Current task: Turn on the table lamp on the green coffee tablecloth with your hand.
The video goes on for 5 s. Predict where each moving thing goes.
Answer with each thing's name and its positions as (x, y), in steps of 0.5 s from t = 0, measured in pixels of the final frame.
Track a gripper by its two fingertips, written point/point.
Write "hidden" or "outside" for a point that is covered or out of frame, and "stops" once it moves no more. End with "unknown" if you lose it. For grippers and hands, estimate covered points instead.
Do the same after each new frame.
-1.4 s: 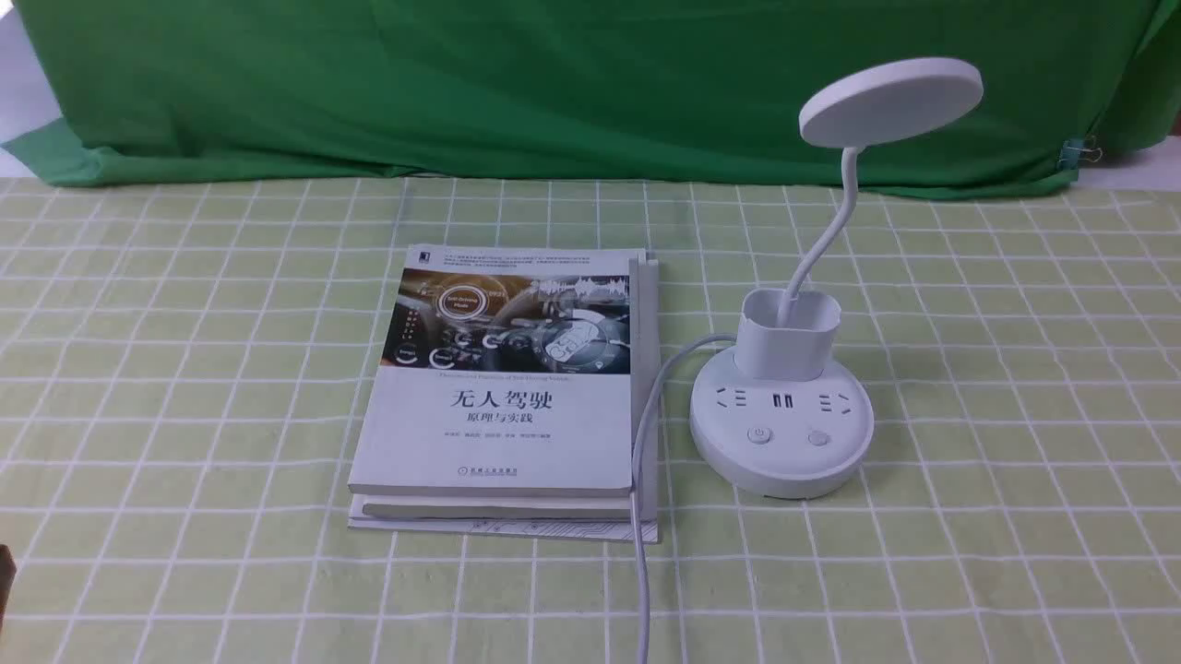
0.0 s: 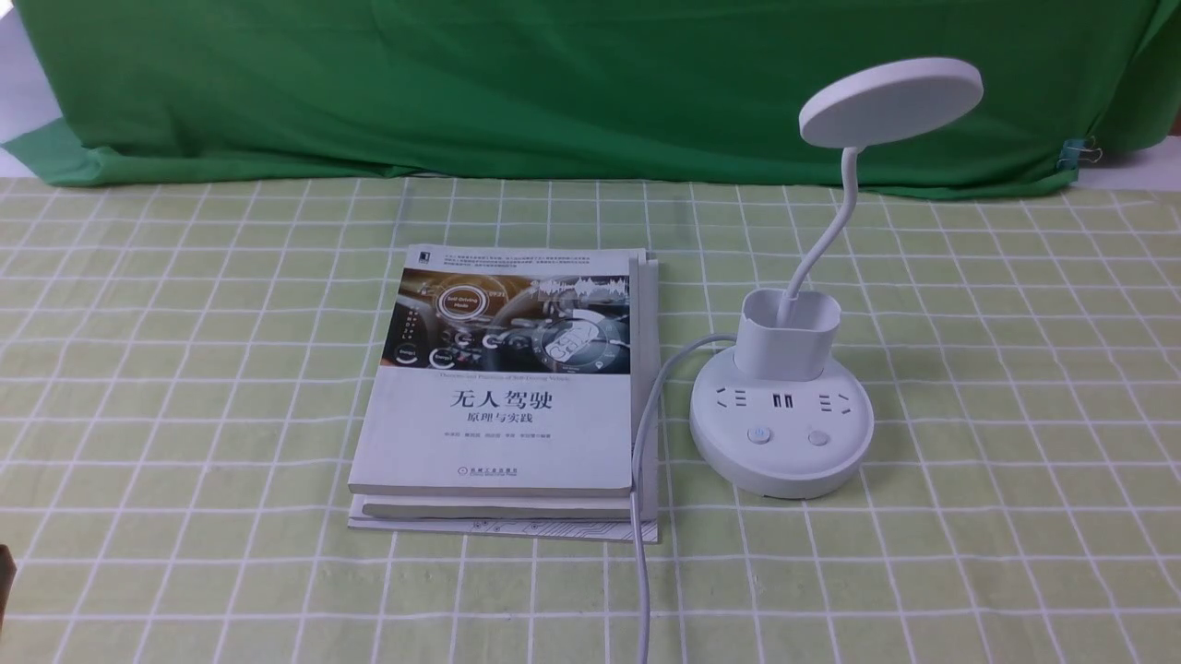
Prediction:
robot's right gripper: outside outside outside outside outside (1007, 472)/(1012, 471) (845, 430)/(849, 429) (822, 415)/(825, 414) (818, 426)/(821, 424) (815, 436)/(819, 435) (818, 401)/(822, 399)

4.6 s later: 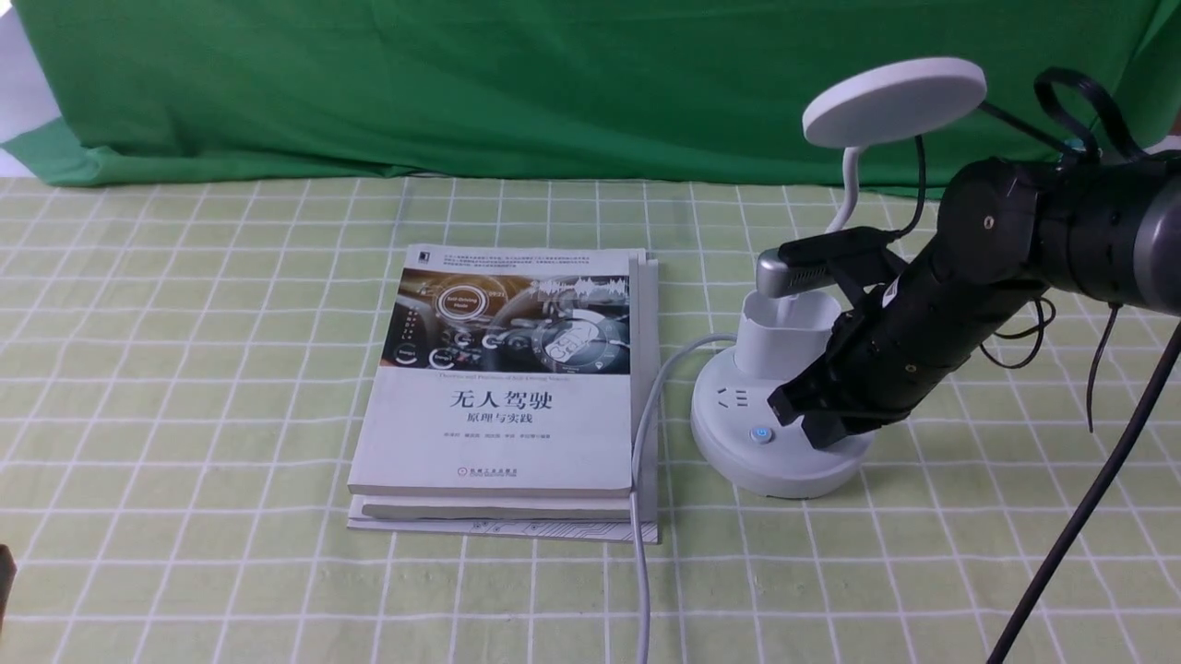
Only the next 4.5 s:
robot's right gripper: (815, 436)/(819, 434) (824, 406)/(828, 404) (914, 488)/(918, 486) (1062, 557)/(1067, 555) (1151, 482)/(1162, 478) outside outside outside outside outside

